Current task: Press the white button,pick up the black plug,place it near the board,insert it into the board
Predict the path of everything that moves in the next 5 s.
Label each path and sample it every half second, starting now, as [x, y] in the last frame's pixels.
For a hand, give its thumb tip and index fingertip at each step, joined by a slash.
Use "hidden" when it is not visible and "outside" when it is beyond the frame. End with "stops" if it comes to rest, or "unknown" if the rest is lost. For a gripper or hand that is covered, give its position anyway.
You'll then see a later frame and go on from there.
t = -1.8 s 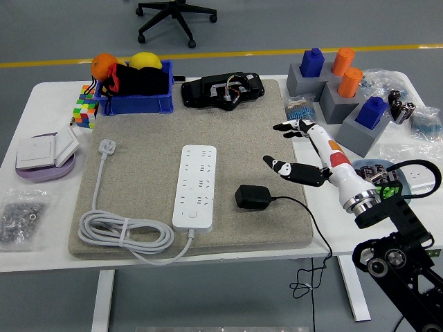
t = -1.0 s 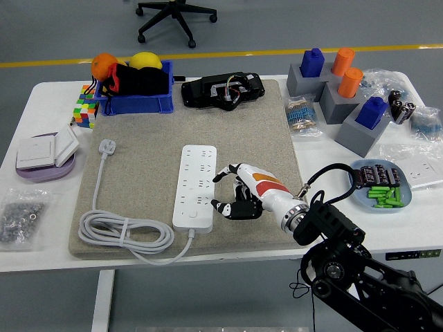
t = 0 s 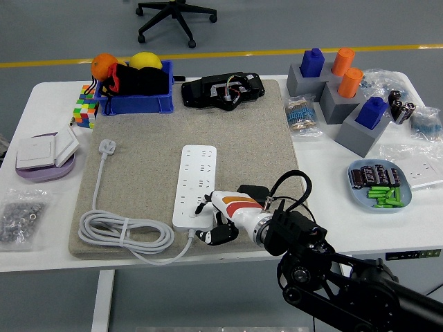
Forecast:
white and black robot hand: [197, 233]/[196, 212] [195, 231]/[195, 212] [195, 232]/[193, 214] [190, 219]/[189, 200] [196, 199]/[196, 179] [216, 197]/[217, 162] [235, 208]/[239, 163] [247, 208]/[246, 173] [252, 207]/[250, 182] [252, 208]/[252, 186] [250, 208]/[250, 187]
human hand with watch on the right: outside outside [172, 150]/[214, 148] [176, 158]/[218, 156] [177, 160]/[220, 158] stops

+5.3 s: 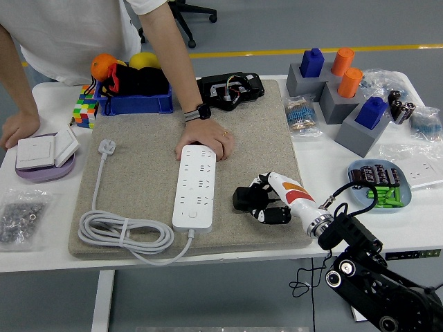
black power adapter plug: [250, 199] [250, 199] [248, 199] [237, 189] [216, 186] [207, 193] [207, 193] [207, 190] [207, 190] [209, 191] [210, 192]
white and black robot hand: [248, 209]/[249, 187] [248, 209]/[247, 187] [245, 208]/[245, 186] [235, 200]/[235, 176] [214, 198]/[213, 172] [204, 203]/[202, 178] [204, 204]/[202, 178] [205, 201]/[203, 176] [205, 200]/[203, 175] [207, 202]/[205, 177] [207, 203]/[206, 178]

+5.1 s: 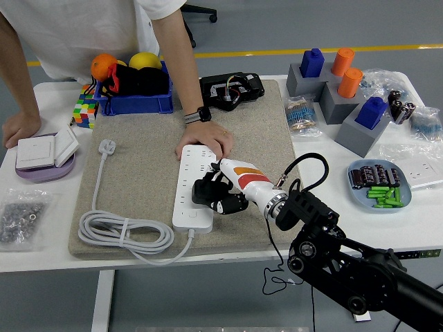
white and black robot hand: [207, 203]/[206, 178] [206, 205]/[204, 180] [206, 206]/[204, 181] [205, 208]/[201, 183] [204, 207]/[200, 181] [200, 210]/[193, 174] [200, 200]/[196, 152] [216, 172]/[223, 119] [280, 146]/[300, 107] [334, 142]/[356, 116] [372, 124]/[395, 104]
human hand with watch on the right: [179, 160]/[219, 159] [179, 160]/[219, 160] [179, 160]/[219, 160] [179, 160]/[219, 160] [179, 160]/[219, 159] [178, 160]/[219, 160] [177, 159]/[218, 159] [174, 149]/[213, 149] [167, 123]/[203, 123] outside outside

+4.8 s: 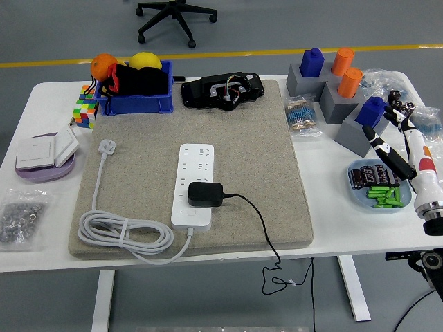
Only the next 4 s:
white and black robot hand: [363, 128]/[385, 109] [386, 119]/[411, 98] [396, 114]/[424, 93] [400, 112]/[428, 92] [398, 112]/[427, 93] [393, 115]/[423, 95] [393, 116]/[422, 97] [394, 116]/[424, 97] [395, 116]/[427, 97]

